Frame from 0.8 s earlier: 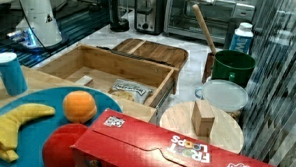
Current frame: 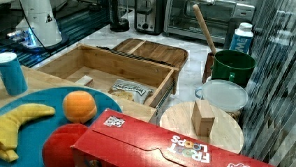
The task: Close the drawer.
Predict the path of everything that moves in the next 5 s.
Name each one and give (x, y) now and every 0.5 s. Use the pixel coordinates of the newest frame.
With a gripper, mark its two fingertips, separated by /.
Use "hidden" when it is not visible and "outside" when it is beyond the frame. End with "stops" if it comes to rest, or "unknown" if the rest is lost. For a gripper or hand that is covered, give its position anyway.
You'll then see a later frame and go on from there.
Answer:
wooden drawer with black handle: (111, 77) (111, 77) (111, 77) (111, 77) (111, 77) (111, 77) (111, 77) (111, 77) (102, 85) (91, 95) (81, 103)
robot gripper: outside outside outside outside outside (157, 52)/(159, 51) (150, 55)/(151, 54) (143, 58)/(144, 56) (135, 67)/(137, 65) (127, 77)/(129, 75) (120, 87)/(122, 84)

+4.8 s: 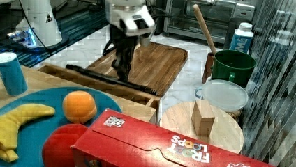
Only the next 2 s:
wooden drawer with black handle: (84, 101) (77, 107) (73, 111) stops
robot gripper: (123, 83)/(124, 81) (115, 91)/(117, 89) (111, 96)/(113, 94) stops

